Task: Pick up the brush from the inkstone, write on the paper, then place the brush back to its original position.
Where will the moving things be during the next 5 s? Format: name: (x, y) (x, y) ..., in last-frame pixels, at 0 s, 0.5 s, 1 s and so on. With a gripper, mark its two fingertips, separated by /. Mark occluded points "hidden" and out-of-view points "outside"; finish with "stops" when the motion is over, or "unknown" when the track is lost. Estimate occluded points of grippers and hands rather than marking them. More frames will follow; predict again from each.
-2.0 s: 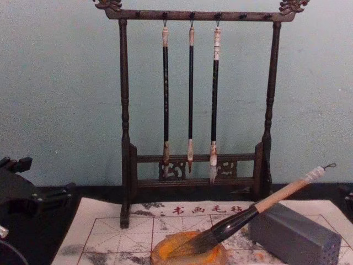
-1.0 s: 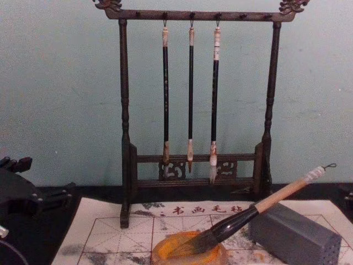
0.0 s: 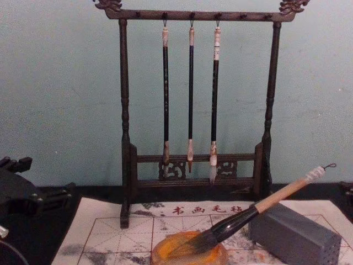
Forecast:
right gripper: (342, 190)/(351, 216) (337, 180)/(351, 214) (322, 170)/(346, 210) (308, 164)/(335, 205) (300, 159)/(328, 203) (293, 159)/(320, 202) (293, 158)/(320, 202) (293, 157)/(320, 202) (294, 158)/(320, 202) (295, 161)/(318, 200) (298, 167)/(312, 189)

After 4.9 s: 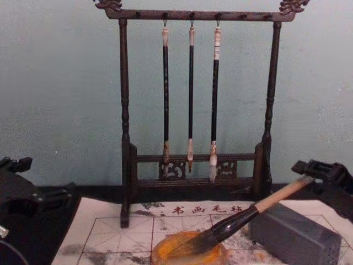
large calligraphy brush with wooden handle: (244, 216) (244, 216) (244, 216) (244, 209) (247, 201) (255, 198) (262, 205) (261, 211) (257, 214) (251, 217) (244, 221)
right gripper: (297, 167)/(313, 189) (298, 169)/(310, 186) (299, 171)/(308, 183) (303, 164)/(311, 177) (308, 154)/(316, 168) (318, 146)/(326, 160) (324, 146)/(332, 160) (320, 147)/(329, 160) (311, 147)/(321, 159) (301, 146)/(311, 158) (292, 148)/(301, 158)

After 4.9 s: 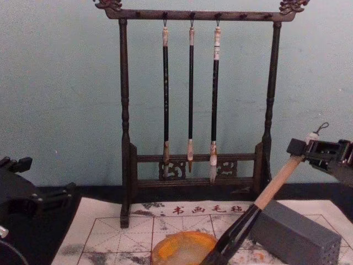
large calligraphy brush with wooden handle: (245, 220) (240, 225) (242, 230) (249, 230) (259, 227) (266, 218) (269, 206) (265, 196) (258, 194) (252, 199) (246, 203)
right gripper: (293, 147)/(303, 158) (286, 150)/(296, 161) (287, 155)/(297, 165) (293, 155)/(303, 165) (303, 154)/(313, 165) (312, 147)/(322, 158) (319, 137)/(328, 149) (318, 129)/(327, 142) (311, 132)/(320, 144) (304, 139)/(312, 152) (296, 147)/(304, 159)

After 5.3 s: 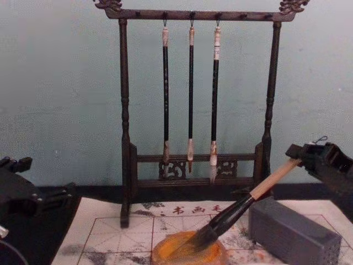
large calligraphy brush with wooden handle: (242, 206) (242, 210) (242, 214) (242, 217) stops
right gripper: (291, 151)/(299, 163) (294, 157)/(302, 170) (296, 163)/(305, 176) (298, 169)/(306, 182) (299, 171)/(307, 184) (297, 169)/(311, 189) (294, 165)/(315, 196) (294, 163)/(320, 202) (306, 169)/(328, 206) (318, 176)/(336, 209) (326, 183)/(343, 213)

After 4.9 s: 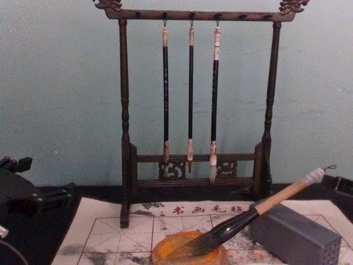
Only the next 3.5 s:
right gripper: (327, 181)/(343, 212) (323, 191)/(341, 219) (320, 198)/(340, 223) stops

